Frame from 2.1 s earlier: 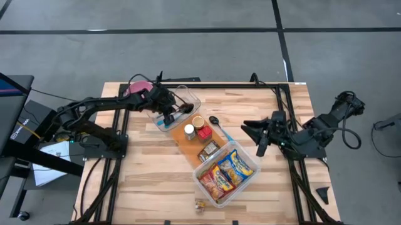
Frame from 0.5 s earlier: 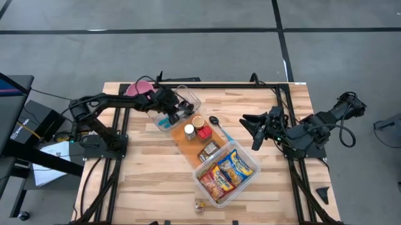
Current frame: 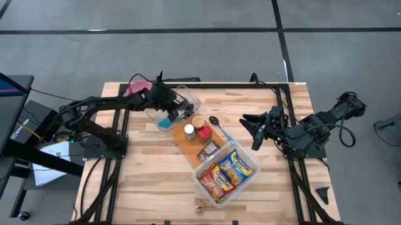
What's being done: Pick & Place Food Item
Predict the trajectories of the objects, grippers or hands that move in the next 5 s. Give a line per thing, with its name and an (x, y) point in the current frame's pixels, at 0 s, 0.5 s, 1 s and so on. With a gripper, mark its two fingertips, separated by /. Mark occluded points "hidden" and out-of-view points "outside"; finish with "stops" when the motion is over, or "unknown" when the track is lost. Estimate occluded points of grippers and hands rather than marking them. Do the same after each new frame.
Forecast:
robot's left gripper: (179, 106)/(180, 107) (179, 100)/(180, 102) (182, 110)/(183, 111) (183, 130)/(183, 130) (179, 121)/(179, 121) (179, 120)/(179, 120) (179, 125)/(179, 125) stops
robot's right gripper: (241, 119)/(243, 115) (241, 119)/(244, 116) (241, 119)/(244, 115) (241, 118)/(244, 115) (247, 114)/(252, 112) (242, 113)/(247, 112) (229, 117)/(233, 116) (222, 122)/(225, 121) (220, 126)/(223, 124) stops

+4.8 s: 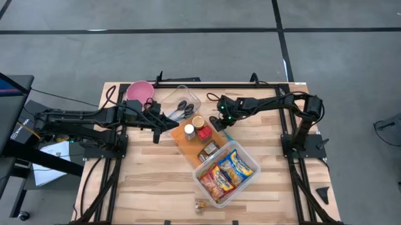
black spoon with blue handle: (221, 128) (221, 128) (222, 128) (227, 125) (234, 122) (234, 121) (234, 121) (234, 121) (234, 122) (233, 122) (231, 120)
robot's right gripper: (218, 128)/(221, 126) (218, 128)/(222, 126) (220, 127)/(224, 125) (228, 121)/(232, 120) (231, 115)/(235, 114) (230, 116)/(234, 115) (230, 118)/(234, 117) (232, 118)/(232, 118) (231, 118)/(232, 118) (229, 118)/(229, 118) (227, 114)/(227, 114)

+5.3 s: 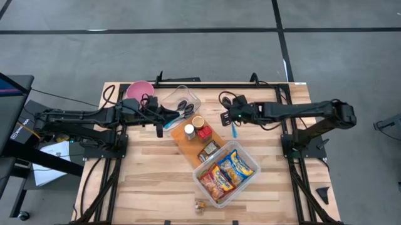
black spoon with blue handle: (231, 117) (227, 114) (225, 113) (223, 112) (222, 111) (220, 111) (218, 110) (216, 110) stops
robot's left gripper: (180, 114)/(180, 115) (179, 111)/(180, 116) (182, 111)/(184, 116) (191, 113)/(193, 119) (191, 113)/(193, 119) (191, 113)/(193, 118) (191, 111)/(193, 116) (192, 112)/(194, 117) (201, 109)/(203, 113) (209, 102)/(211, 106) (209, 98)/(211, 101)
robot's right gripper: (227, 112)/(228, 112) (224, 109)/(224, 109) (220, 107)/(221, 107) (220, 106)/(220, 106) (219, 107)/(219, 107) (217, 109)/(217, 109) (214, 106)/(214, 106) (212, 105)/(212, 105) stops

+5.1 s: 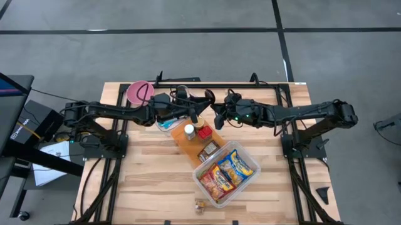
black spoon with blue handle: (214, 109) (212, 104) (210, 100) (209, 100) (209, 100) (206, 98) (184, 92) (181, 101) (177, 109) (176, 115) (176, 115)
robot's left gripper: (209, 98)/(211, 101) (209, 100)/(212, 103) (210, 105)/(212, 109) (211, 106)/(213, 109) (212, 104)/(212, 104) (209, 103)/(209, 103) (190, 96)/(190, 96) (178, 108)/(178, 109) (179, 114)/(179, 114) (175, 116)/(175, 116) (173, 115)/(173, 115)
robot's right gripper: (211, 106)/(211, 106) (209, 99)/(209, 99) (208, 96)/(208, 96) (206, 99)/(207, 99) (206, 100)/(206, 99) (204, 102)/(206, 99) (205, 106)/(207, 102) (217, 98)/(219, 94) (225, 94)/(226, 90) stops

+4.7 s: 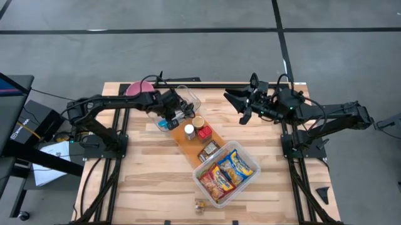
robot's left gripper: (175, 115)/(175, 116) (174, 114)/(174, 114) (174, 116)/(175, 116) (175, 114)/(176, 116) (175, 106)/(178, 110) (177, 99)/(179, 103) (174, 96)/(176, 100) (174, 119)/(173, 123) (152, 147)/(147, 151) (152, 156)/(147, 160) (153, 170)/(149, 176)
robot's right gripper: (224, 94)/(225, 90) (224, 94)/(225, 90) (224, 94)/(225, 90) (224, 94)/(225, 90) (224, 94)/(225, 90) (224, 95)/(225, 90) (223, 95)/(225, 91) (223, 97)/(224, 93) (222, 103)/(224, 98) (223, 104)/(224, 100) (223, 110)/(223, 106)

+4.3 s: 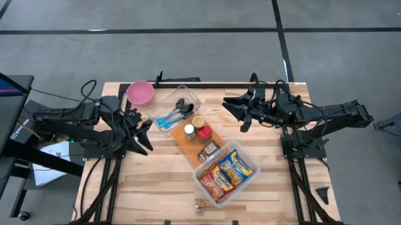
small gold wrapped snack: (200, 206) (200, 206) (200, 206) (200, 206) (200, 206) (200, 205) hidden (195, 189) (195, 188) (193, 186) (192, 184)
robot's left gripper: (152, 151)/(147, 154) (151, 164)/(147, 168) (154, 182)/(152, 189) outside outside (183, 206)/(197, 215) (187, 200)/(200, 208) (174, 193)/(188, 200) (178, 194)/(193, 198) (185, 190)/(198, 198) (178, 185)/(190, 194)
robot's right gripper: (223, 103)/(224, 99) (223, 109)/(223, 105) (223, 111)/(223, 107) (239, 120)/(237, 115) (253, 123)/(248, 117) (252, 125)/(248, 119) (250, 126)/(246, 121) (250, 127)/(246, 122) (250, 128)/(246, 122) stops

